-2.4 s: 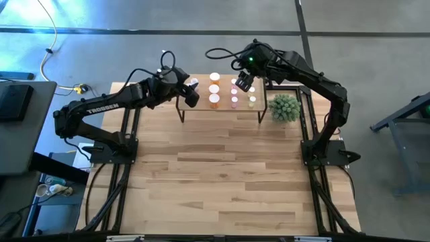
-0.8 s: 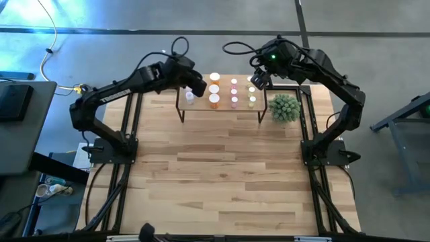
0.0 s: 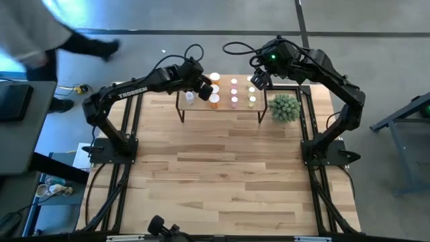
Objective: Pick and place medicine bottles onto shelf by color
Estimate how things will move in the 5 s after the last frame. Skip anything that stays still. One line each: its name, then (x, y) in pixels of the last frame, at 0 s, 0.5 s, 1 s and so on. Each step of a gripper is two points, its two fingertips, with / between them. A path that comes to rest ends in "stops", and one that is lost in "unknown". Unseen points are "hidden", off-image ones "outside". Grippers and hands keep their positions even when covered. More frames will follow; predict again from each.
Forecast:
robot's left gripper: (201, 83)/(201, 83) (197, 81)/(197, 81) (195, 81)/(195, 81) (196, 82)/(196, 82) (196, 91)/(196, 91) (194, 94)/(194, 94) (195, 91)/(195, 91) (192, 87)/(192, 87) (193, 109)/(193, 109) (185, 123)/(185, 123) (179, 125)/(179, 125)
robot's right gripper: (255, 68)/(265, 58) (256, 68)/(265, 58) (256, 68)/(265, 58) (255, 68)/(265, 58) (255, 68)/(265, 58) (255, 68)/(265, 58) (255, 68)/(265, 58) (263, 71)/(272, 60) (269, 83)/(278, 72) (265, 98)/(273, 87) (269, 119)/(275, 109)

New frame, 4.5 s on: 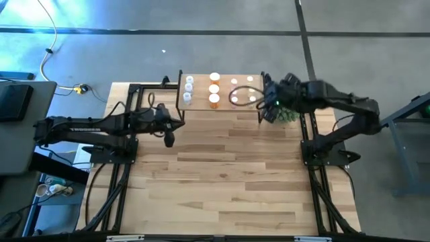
robot's left gripper: (185, 123)/(185, 123) (179, 125)/(179, 125) (175, 125)/(175, 125) (174, 124)/(174, 124) stops
robot's right gripper: (265, 98)/(273, 87) (269, 119)/(275, 109) (274, 120)/(279, 110) (287, 115)/(291, 104) (273, 124)/(277, 114) (270, 128)/(273, 119) stops

